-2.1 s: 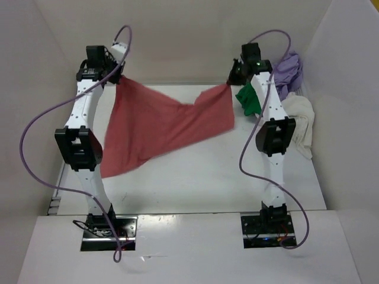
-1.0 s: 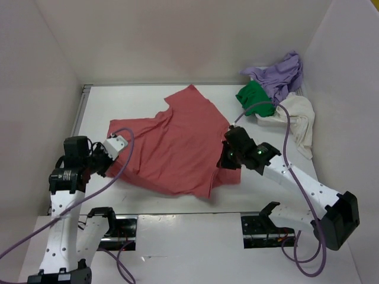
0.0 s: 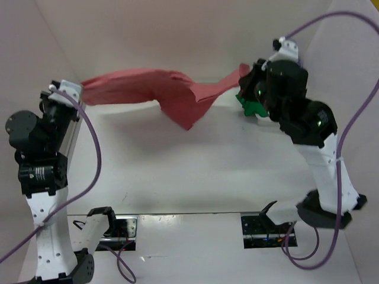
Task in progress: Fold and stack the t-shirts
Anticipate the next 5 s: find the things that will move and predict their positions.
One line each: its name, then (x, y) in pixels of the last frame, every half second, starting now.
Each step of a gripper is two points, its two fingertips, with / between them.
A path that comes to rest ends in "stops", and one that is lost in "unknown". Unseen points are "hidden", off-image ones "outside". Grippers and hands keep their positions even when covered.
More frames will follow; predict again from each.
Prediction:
red t-shirt: (165, 93) (169, 129) (159, 131) (156, 101) (178, 121) (174, 147) (173, 150) (173, 154) (175, 159) stops
robot's left gripper: (76, 83)/(76, 83) (101, 142)/(101, 142) (99, 158)/(99, 158) (45, 27)/(45, 27) (97, 104)/(97, 104) (102, 155)/(102, 155) (100, 164)/(100, 164) (98, 177)/(98, 177) (88, 173)/(92, 180) (97, 110)/(110, 120) (121, 109)/(133, 116)
robot's right gripper: (239, 79)/(239, 79) (230, 163)/(230, 163) (220, 158)/(220, 158) (277, 6)/(277, 6) (230, 88)/(230, 88) (226, 166)/(226, 166) (221, 173)/(221, 173) (226, 193)/(226, 193) (227, 200)/(232, 202) (216, 128)/(229, 132) (221, 126)/(233, 129)

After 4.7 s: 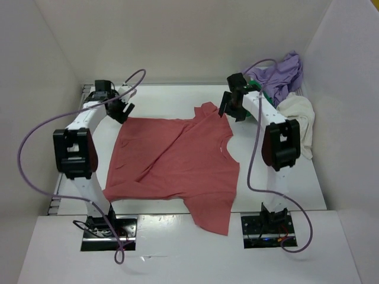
red t-shirt: (176, 161) (176, 161) (174, 156) (173, 149) (172, 147) stops
robot's left gripper: (115, 110)/(126, 119) (123, 112)/(132, 117) (126, 115)/(126, 115) (115, 102)/(116, 102) (101, 100)/(113, 109) (111, 170)/(111, 187) (117, 183)/(109, 198) (125, 178)/(116, 192) (125, 180)/(125, 180) stops
robot's right gripper: (222, 117)/(235, 121) (220, 126)/(233, 128) (228, 125)/(228, 125) (227, 112)/(229, 112) (227, 125)/(242, 126) (219, 180)/(232, 186) (221, 185)/(234, 195) (212, 200)/(230, 212) (214, 201)/(230, 214) (221, 206)/(235, 220) (219, 191)/(232, 204)

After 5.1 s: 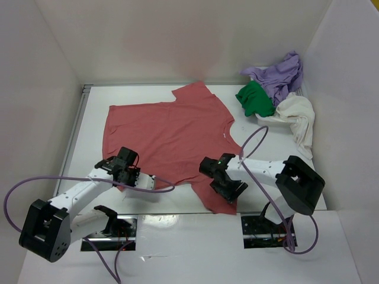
red t-shirt: (172, 146) (172, 146) (172, 145) (172, 145) (172, 144) (172, 144) (173, 136) (172, 130) stops
robot's left gripper: (125, 179)/(125, 179) (124, 178)/(124, 178) (119, 174)/(119, 174) (119, 173)/(119, 173) (120, 173)/(120, 173) (119, 173)/(119, 173) (111, 172)/(111, 172) (113, 152)/(113, 152) (109, 150)/(110, 153) (94, 128)/(98, 139) (110, 149)/(114, 162)
robot's right gripper: (219, 192)/(230, 202) (220, 194)/(222, 196) (208, 179)/(208, 179) (210, 176)/(218, 184) (222, 192)/(233, 204) (225, 195)/(225, 195) (224, 159)/(224, 159) (226, 129)/(226, 129) (218, 122)/(218, 122) (213, 107)/(221, 109) (221, 133)/(231, 136)

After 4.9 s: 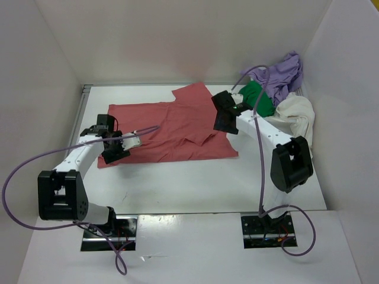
red t-shirt: (171, 128) (171, 128) (171, 128) (171, 128) (171, 128) (171, 128) (171, 131) (170, 137) (167, 148) (166, 151) (166, 151)
robot's left gripper: (109, 148)/(113, 160) (112, 155)/(115, 163) (112, 160)/(112, 160) (105, 136)/(105, 136) (85, 135)/(94, 145) (92, 157)/(102, 165) (102, 162)/(103, 163) (96, 168)/(96, 168) (90, 181)/(90, 181) (75, 186)/(82, 191) (106, 117)/(112, 127)
robot's right gripper: (220, 129)/(231, 131) (221, 143)/(231, 146) (221, 144)/(232, 147) (221, 144)/(232, 147) (234, 146)/(245, 152) (230, 147)/(241, 153) (232, 153)/(232, 154) (238, 162)/(238, 162) (236, 176)/(236, 176) (235, 176)/(241, 180) (229, 168)/(229, 168)

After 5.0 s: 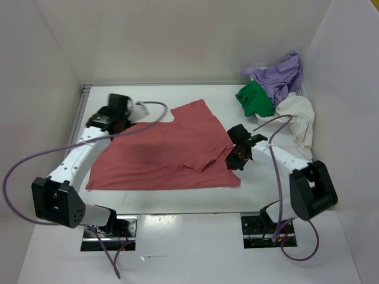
robot's left gripper: (107, 117)/(112, 127) (196, 156)/(193, 167) (201, 164)/(199, 173) (199, 170)/(199, 170) (195, 163)/(195, 163) (197, 165)/(195, 172) (202, 168)/(199, 175) (202, 168)/(200, 173) (201, 171)/(200, 173) (200, 168)/(200, 168) (191, 150)/(191, 151)

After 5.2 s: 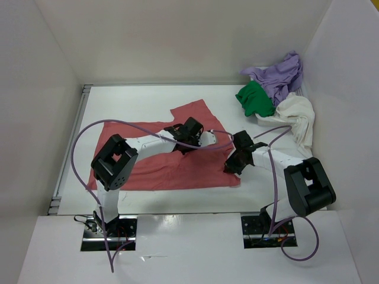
red t-shirt: (166, 151) (166, 151) (166, 151) (166, 151) (166, 152) (166, 156) (164, 158) (164, 158) (159, 166) stops
robot's left gripper: (187, 145)/(188, 148) (161, 127)/(166, 136) (88, 162)/(100, 169) (76, 183)/(88, 189) (87, 185)/(87, 185) (71, 193)/(72, 194) (80, 174)/(91, 179) (91, 179)/(91, 179) (80, 189)/(80, 189) (64, 189)/(78, 195) (77, 128)/(91, 132)
robot's right gripper: (226, 171)/(226, 171) (232, 166)/(237, 170) (228, 177)/(239, 185) (229, 180)/(239, 188) (232, 183)/(232, 183) (224, 198)/(224, 198) (226, 199)/(226, 199) (225, 197)/(225, 197) (222, 203)/(222, 203) (214, 191)/(223, 198) (196, 109)/(209, 115)

